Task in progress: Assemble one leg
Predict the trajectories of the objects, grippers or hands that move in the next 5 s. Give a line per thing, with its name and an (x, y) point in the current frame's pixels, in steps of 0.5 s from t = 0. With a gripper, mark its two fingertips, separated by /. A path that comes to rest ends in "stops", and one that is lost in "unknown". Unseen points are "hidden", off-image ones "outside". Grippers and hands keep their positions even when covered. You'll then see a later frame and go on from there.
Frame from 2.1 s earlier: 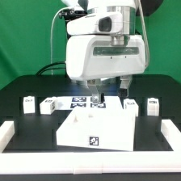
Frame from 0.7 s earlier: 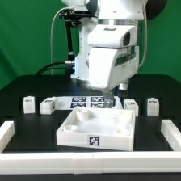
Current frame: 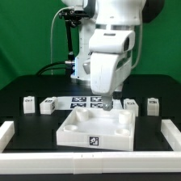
white square tabletop: (98, 129) (98, 129) (98, 129) (98, 129) (98, 129) (97, 130) (101, 131) (123, 134) (130, 136) (132, 137) (134, 137)
gripper: (110, 108)/(117, 99) (98, 114)/(104, 103) (96, 114)/(101, 103) (100, 118)/(104, 106) (100, 118)/(103, 110) (102, 115)/(102, 113) (102, 115)/(102, 113) (118, 119)/(118, 118) (124, 123)/(124, 122) (125, 128)/(123, 118) (126, 129)/(123, 117)

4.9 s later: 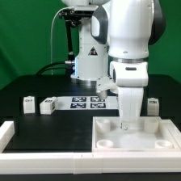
gripper: (126, 129)/(123, 117) (123, 123)/(123, 112) (126, 103)/(134, 95) (122, 103)/(140, 97) (133, 100)/(157, 98) (146, 98)/(169, 96) (143, 97)/(167, 95) (142, 96)/(165, 95) (143, 103)/(166, 102) (145, 107)/(164, 106) (149, 107)/(159, 106)

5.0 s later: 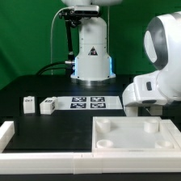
white table leg with markers: (154, 107) (154, 94) (155, 75) (152, 79) (149, 83) (146, 87) (153, 98) (160, 108) (162, 117) (166, 122) (166, 126)
gripper: (149, 107)/(159, 106) (149, 95)/(159, 95) (150, 74)/(161, 73) (153, 78)/(164, 77) (142, 77)/(154, 76) (139, 83)/(152, 82) (148, 98)/(162, 96) (153, 108)/(167, 106) (156, 115)/(170, 113) (158, 123)/(172, 121) (157, 125)/(171, 123)

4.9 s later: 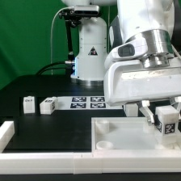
gripper: (158, 124)/(172, 122) (151, 126)/(176, 123) (148, 126)/(179, 122) (144, 125)/(177, 121) (149, 120)/outside (149, 123)/outside (158, 122)/(173, 119) (158, 121)/(174, 121) (162, 120)/(175, 125) (160, 118)/(179, 127) (155, 120)/outside

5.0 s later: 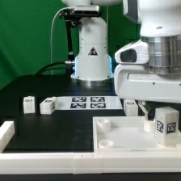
gripper: (155, 120)/outside (150, 126)/outside (154, 127)/(178, 121) (158, 126)/(174, 123) (159, 123)/(173, 127) (161, 123)/(172, 128) (154, 121)/outside (151, 126)/outside (150, 130)/outside (156, 129)/(177, 125) (158, 127)/(174, 127)

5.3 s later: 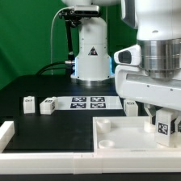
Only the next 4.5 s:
gripper: (159, 125)/(174, 128) (164, 124)/(171, 131) (166, 121)/(179, 134) (159, 122)/outside (150, 127)/outside (153, 129)/(179, 128) (158, 128)/(175, 128) (160, 126)/(171, 131) (162, 125)/(170, 132) (163, 122)/(179, 135)

